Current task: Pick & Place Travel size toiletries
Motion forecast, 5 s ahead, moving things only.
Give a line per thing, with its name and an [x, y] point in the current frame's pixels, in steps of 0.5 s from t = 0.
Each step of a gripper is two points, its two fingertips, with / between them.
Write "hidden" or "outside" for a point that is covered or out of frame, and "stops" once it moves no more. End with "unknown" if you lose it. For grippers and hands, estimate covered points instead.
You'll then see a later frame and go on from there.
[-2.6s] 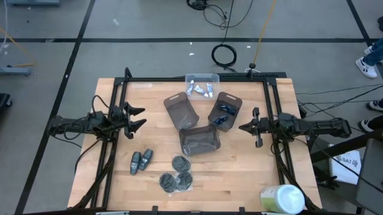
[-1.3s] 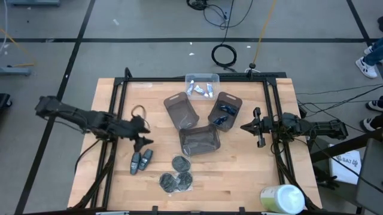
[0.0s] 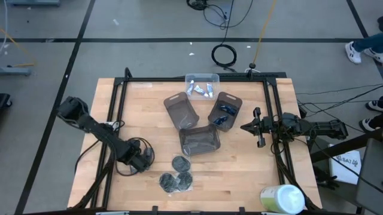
dark gray toiletry bottle: [135, 163] [135, 163] [135, 163] [136, 163] [138, 161] [143, 154] [148, 144] [154, 134] [156, 124] [163, 113] [171, 105]
robot's left gripper: [128, 159]/[139, 161] [130, 161]/[141, 163] [133, 161]/[140, 163] [134, 162]/[141, 164] [136, 160]/[142, 162] [142, 149]/[148, 152] [148, 131]/[153, 136] [158, 132]/[162, 138] [161, 122]/[163, 129] [164, 108]/[166, 115] [175, 101]/[178, 106]

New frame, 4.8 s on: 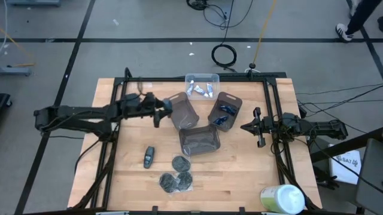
dark gray toiletry bottle: [167, 106] [177, 102] [179, 106] [180, 108] [181, 110] stops
robot's left gripper: [171, 104]/[173, 110] [180, 99]/[183, 104] [179, 102]/[182, 107] [179, 105]/[183, 110] [179, 105]/[183, 111] [178, 103]/[184, 110] [177, 101]/[180, 110] [162, 128]/[165, 136] [151, 143]/[158, 149] [143, 155]/[153, 159] [143, 154]/[153, 158]

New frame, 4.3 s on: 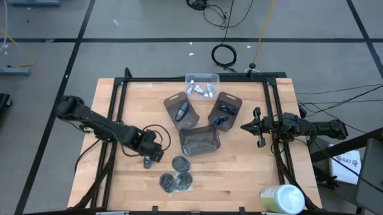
dark gray toiletry bottle: [148, 157] [148, 157] [148, 157] [148, 157] [148, 157] [149, 157] [154, 145] [161, 131] [171, 117] [181, 107] [185, 102]
robot's left gripper: [146, 150]/[155, 155] [143, 155]/[153, 159] [144, 154]/[154, 158] [144, 153]/[154, 158] [145, 154]/[152, 158] [146, 153]/[152, 157] [151, 142]/[158, 147] [159, 126]/[165, 132] [171, 114]/[176, 121] [184, 104]/[187, 111] [188, 96]/[190, 104]

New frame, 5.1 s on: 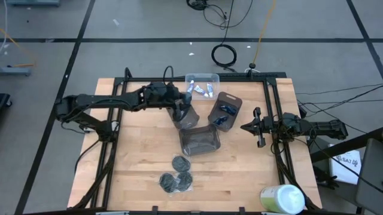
dark gray toiletry bottle: [186, 101] [186, 103] [186, 112] [185, 118] [184, 122] stops
robot's left gripper: [189, 97]/[191, 104] [187, 100]/[191, 106] [186, 109]/[189, 114] [186, 111]/[190, 117] [186, 111]/[190, 117] [182, 105]/[188, 113] [182, 109]/[187, 118] [175, 143]/[178, 153] [162, 163]/[167, 173] [159, 171]/[166, 179] [161, 173]/[168, 181]

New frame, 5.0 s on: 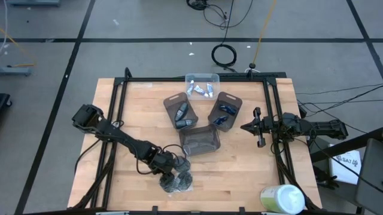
plastic-wrapped dark round pad: [168, 183] [169, 184] [169, 185] [169, 186] [169, 185] [169, 184] [174, 172] [180, 152] [188, 135] [194, 128] [201, 126]
robot's left gripper: [161, 173]/[168, 181] [162, 175]/[167, 181] [163, 177]/[166, 180] [165, 177]/[165, 177] [166, 177]/[166, 177] [166, 177]/[166, 177] [172, 167]/[172, 167] [177, 146]/[177, 146] [185, 131]/[185, 131] [191, 124]/[191, 124] [197, 120]/[197, 120]

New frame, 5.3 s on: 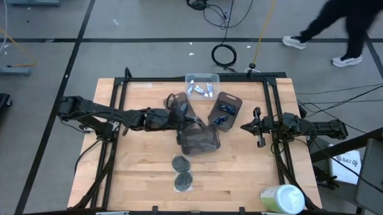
plastic-wrapped dark round pad: [202, 126] [202, 131] [199, 136] [195, 141] stops
robot's left gripper: [196, 120]/[196, 120] [200, 126]/[200, 126] [193, 130]/[193, 130] [193, 135]/[193, 135] [193, 135]/[193, 138] [194, 137]/[194, 142] [180, 158]/[181, 164] [179, 169]/[180, 180] [181, 170]/[182, 181] [181, 173]/[181, 179] [182, 177]/[182, 177]

